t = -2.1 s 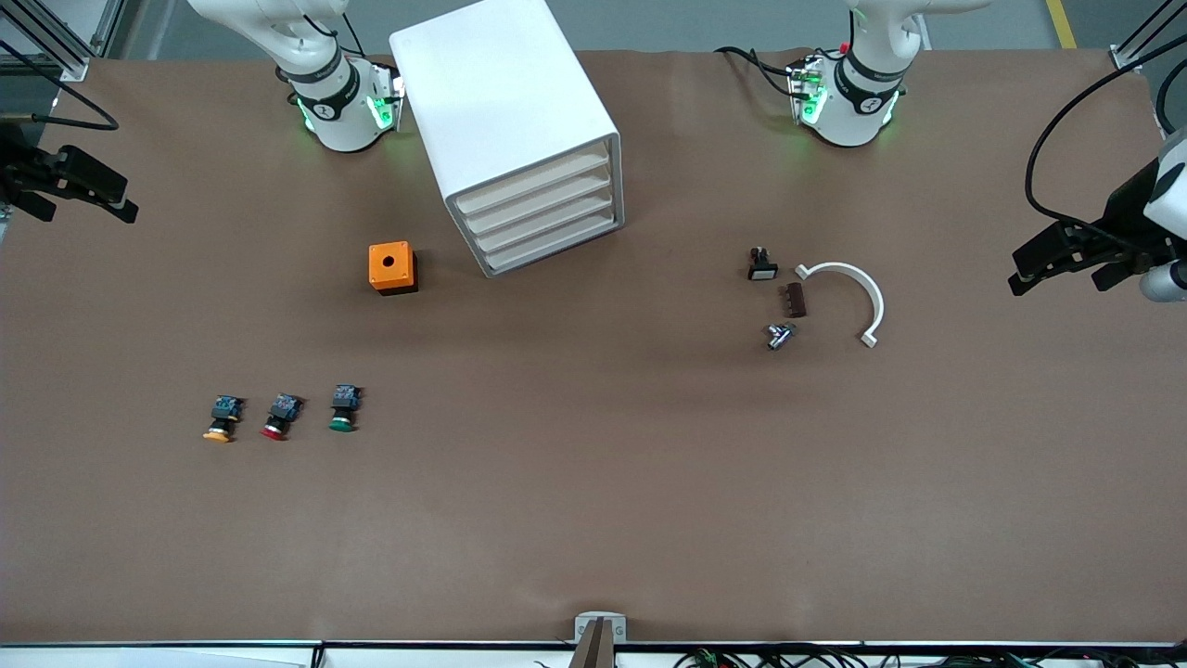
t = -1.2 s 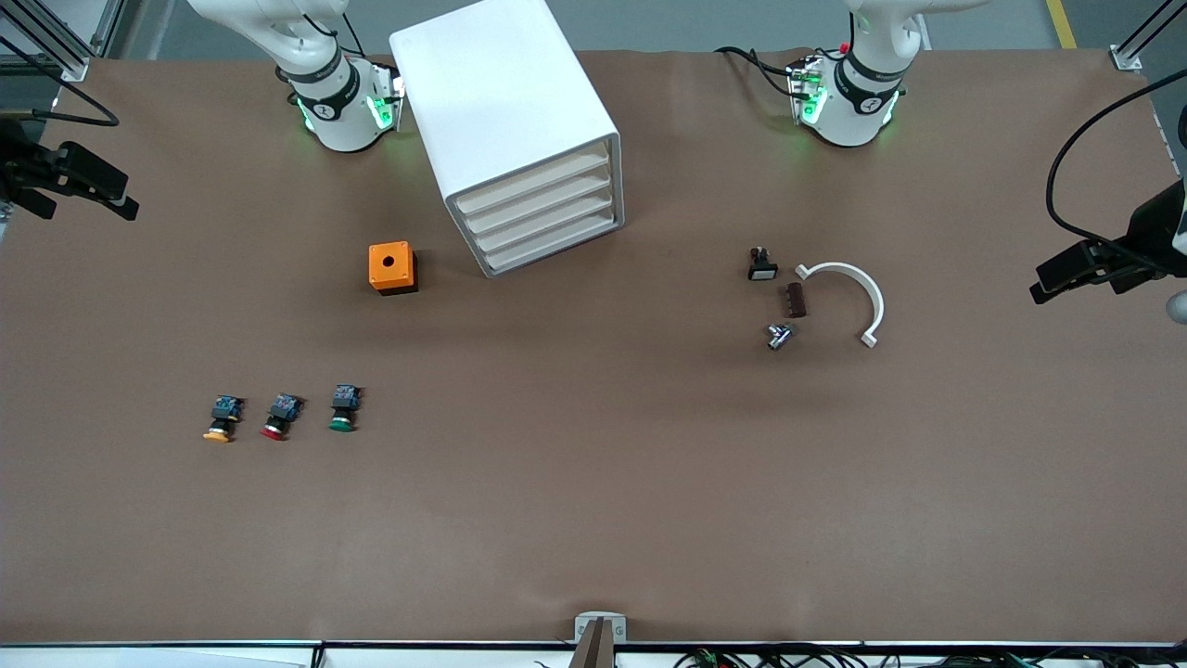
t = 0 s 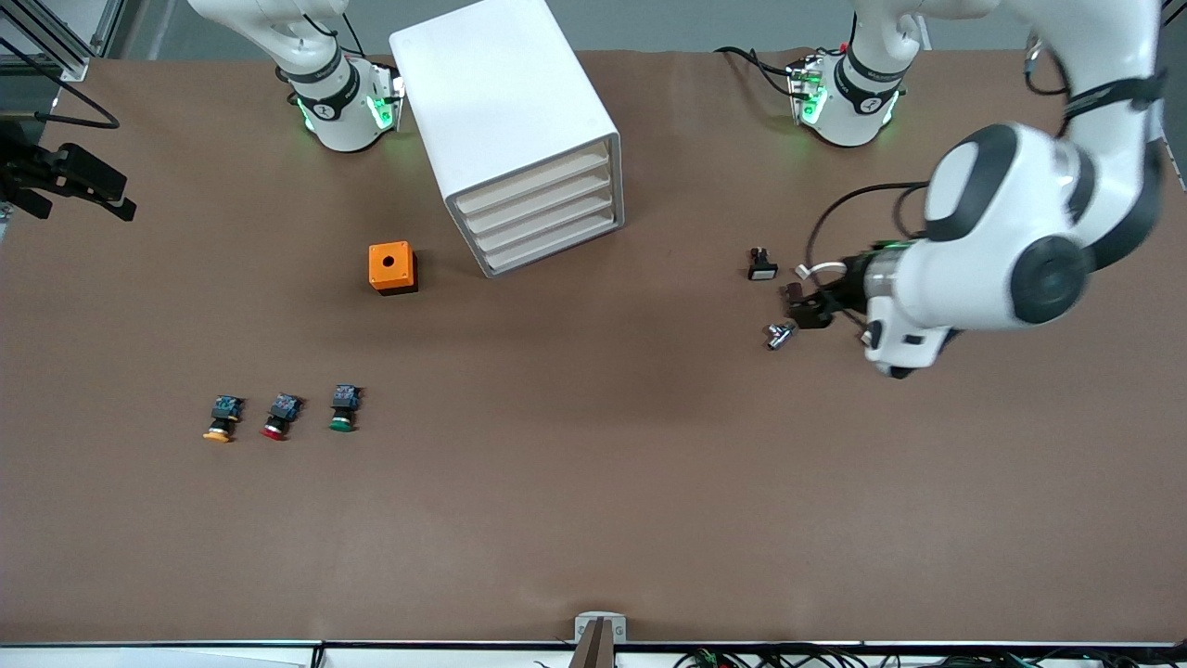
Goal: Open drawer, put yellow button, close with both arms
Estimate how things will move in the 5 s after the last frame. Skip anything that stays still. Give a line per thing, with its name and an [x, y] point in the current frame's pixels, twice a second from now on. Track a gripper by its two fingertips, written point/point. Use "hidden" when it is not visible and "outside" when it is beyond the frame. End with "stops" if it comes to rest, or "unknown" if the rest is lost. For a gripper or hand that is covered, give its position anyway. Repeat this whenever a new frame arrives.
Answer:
white cabinet drawer: [504, 109] [504, 109] [504, 109] [504, 109] [504, 109] [504, 109] [504, 109] [507, 115] [519, 138] [536, 176] [547, 201]
robot's left gripper: [793, 302]/[841, 263] [679, 289]/[704, 237] [636, 276]/[642, 225] [599, 237]/[598, 212] [578, 201]/[578, 181] [567, 175]/[566, 156] [561, 153]/[560, 143] [563, 156]/[563, 151] [570, 165]/[570, 161] [594, 207]/[594, 203] [610, 234]/[609, 229]
robot's right gripper: [52, 212]/[130, 214] [54, 213]/[132, 214] [64, 215]/[142, 214] [60, 214]/[138, 214] [93, 256]/[165, 254] [98, 329]/[161, 333] [135, 370]/[191, 376] [165, 392]/[214, 400] [188, 404]/[234, 412] [195, 408]/[240, 415] [219, 405]/[241, 408]

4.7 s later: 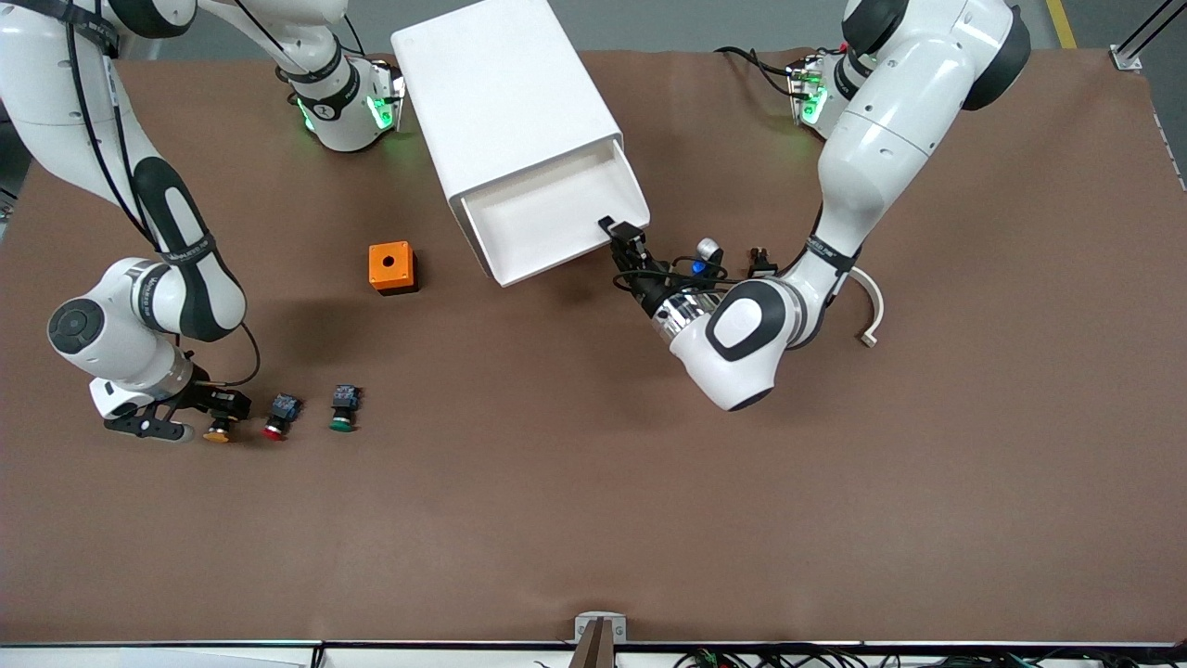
yellow push button: [223, 419] [220, 417] [241, 409] [321, 374] [407, 308] [496, 256] [539, 239] [555, 242] stops
white cabinet drawer: [543, 191] [549, 206] [553, 217] stops
robot's left gripper: [601, 220]/[601, 216] [613, 239]/[612, 233] [629, 269]/[630, 246] [636, 270]/[651, 236] [676, 311]/[700, 264] [726, 382]/[756, 334] [719, 405]/[766, 370] [687, 400]/[739, 369] [684, 396]/[737, 366] [654, 371]/[704, 341] [613, 338]/[665, 312]
robot's right gripper: [205, 407]/[242, 413] [220, 400]/[240, 403] [235, 392]/[256, 399] [328, 349]/[348, 360] [427, 279]/[446, 294] [517, 229]/[534, 245] [557, 214]/[571, 232] [572, 230]/[585, 248] [570, 228]/[590, 258] [456, 240]/[506, 275] [223, 282]/[291, 296]

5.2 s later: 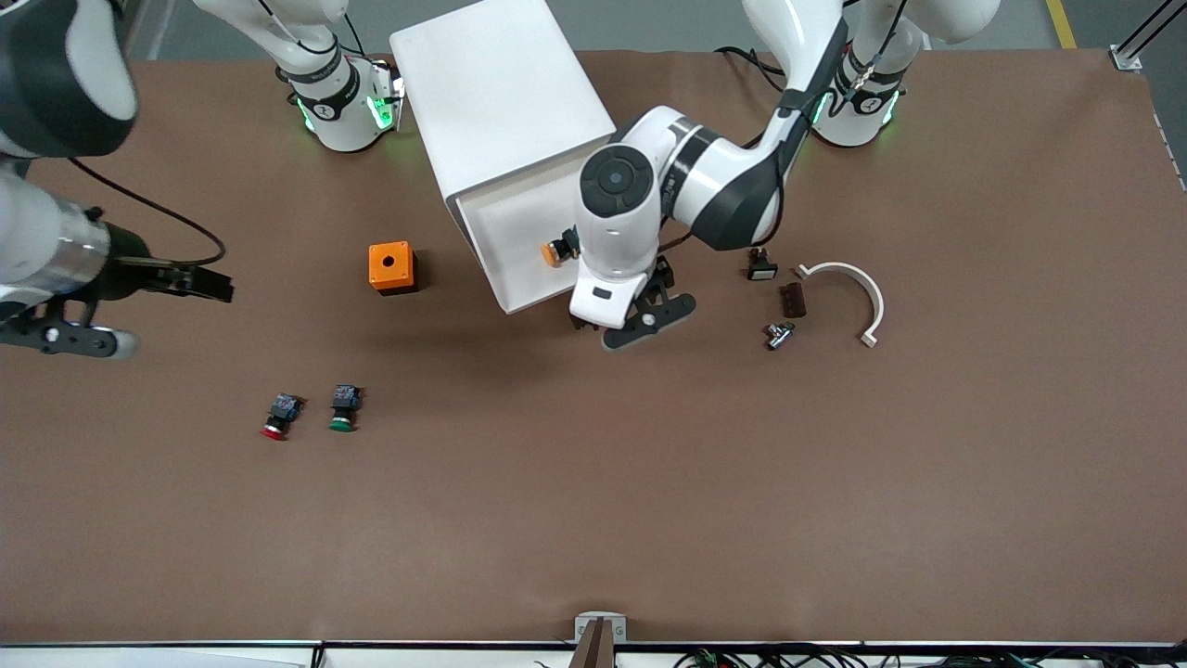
white cabinet drawer: [553, 217] [551, 214] [534, 182] [511, 124] [504, 109] stops
robot's left gripper: [595, 323]/[647, 298] [567, 298]/[618, 277] [541, 268]/[591, 248] [518, 232]/[567, 213] [509, 216]/[556, 196] [507, 207]/[553, 185] [513, 221]/[559, 197] [582, 235]/[639, 209] [751, 191]/[821, 171] [947, 199]/[1021, 193] [1033, 197]/[1104, 198]
robot's right gripper: [160, 284]/[229, 293] [98, 291]/[168, 287] [99, 292]/[169, 286] [104, 280]/[175, 275] [97, 277]/[170, 273] [86, 283]/[160, 280] [75, 276]/[145, 272] [57, 253]/[128, 251] [42, 249]/[116, 247] [44, 230]/[120, 226] [49, 216]/[124, 213]

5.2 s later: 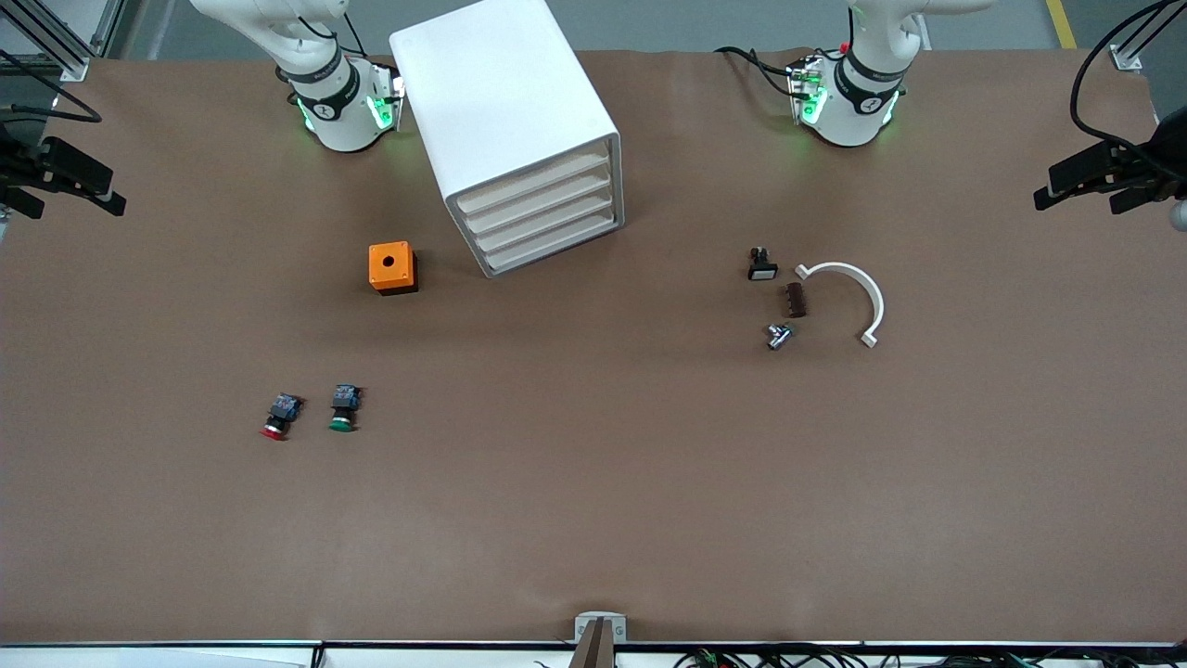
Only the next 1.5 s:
robot's left gripper: [1037, 203]/[1109, 205] [1008, 220]/[1086, 226] [1016, 218]/[1099, 225] [1021, 221]/[1103, 226]

